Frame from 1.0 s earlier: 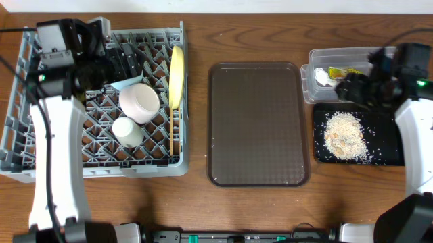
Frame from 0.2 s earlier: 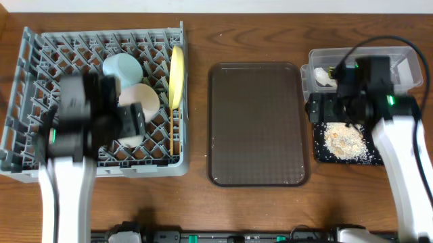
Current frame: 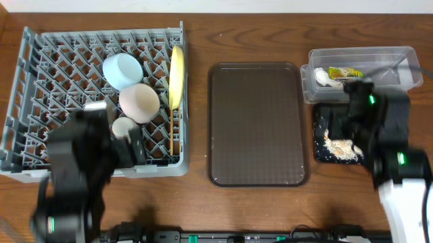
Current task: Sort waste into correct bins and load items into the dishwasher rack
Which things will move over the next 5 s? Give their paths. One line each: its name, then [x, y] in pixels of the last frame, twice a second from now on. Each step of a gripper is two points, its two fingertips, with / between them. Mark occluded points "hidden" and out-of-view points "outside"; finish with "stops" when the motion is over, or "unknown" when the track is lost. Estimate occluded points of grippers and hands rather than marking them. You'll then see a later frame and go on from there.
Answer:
robot's left gripper: [102, 131]/[140, 128] [91, 150]/[135, 147] [91, 150]/[135, 147] [91, 150]/[135, 147] [91, 150]/[136, 147] [91, 150]/[136, 147] [91, 150]/[136, 147] [92, 151]/[136, 149] [113, 147]/[150, 146] [117, 132]/[154, 133] [119, 139]/[153, 137]
robot's right gripper: [315, 111]/[351, 111] [321, 129]/[359, 130] [321, 133]/[358, 134] [325, 129]/[364, 128] [316, 134]/[355, 129] [314, 140]/[350, 137] stops

